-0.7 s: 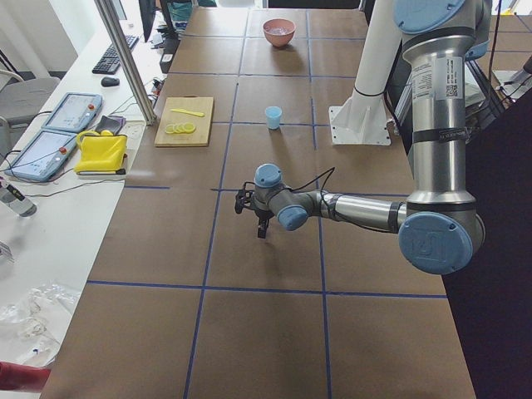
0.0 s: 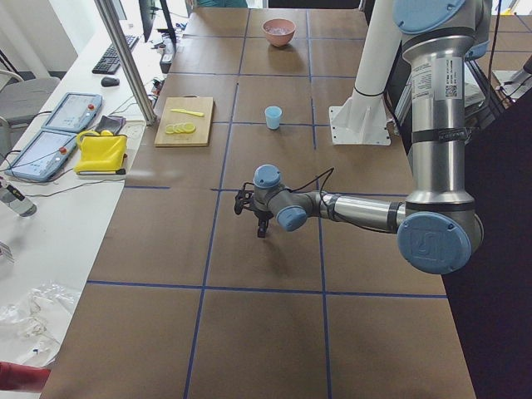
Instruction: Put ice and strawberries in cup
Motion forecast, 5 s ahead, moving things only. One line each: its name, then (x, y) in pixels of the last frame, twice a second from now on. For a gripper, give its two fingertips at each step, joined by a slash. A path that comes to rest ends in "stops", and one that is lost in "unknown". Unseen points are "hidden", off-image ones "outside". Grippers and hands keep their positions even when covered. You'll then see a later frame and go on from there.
small red strawberry: hidden hidden hidden (258, 153) (269, 126) hidden hidden hidden hidden hidden hidden
robot's left gripper: (262, 237)/(266, 220) (263, 231)/(265, 224) (264, 204)/(265, 197) (261, 159)/(261, 153) (272, 126)/(271, 121) (273, 112)/(271, 107) (276, 109)/(274, 105) (276, 108)/(274, 102) (277, 110)/(273, 98) (268, 128)/(268, 115) (244, 167)/(253, 151)

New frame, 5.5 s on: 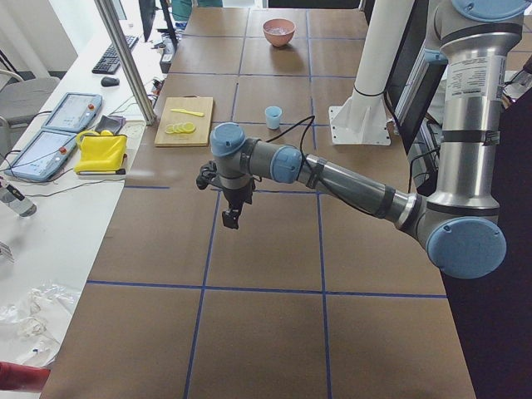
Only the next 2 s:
robot's left gripper: (236, 226)/(249, 204) (249, 272)/(257, 245) (250, 288)/(256, 258) stops

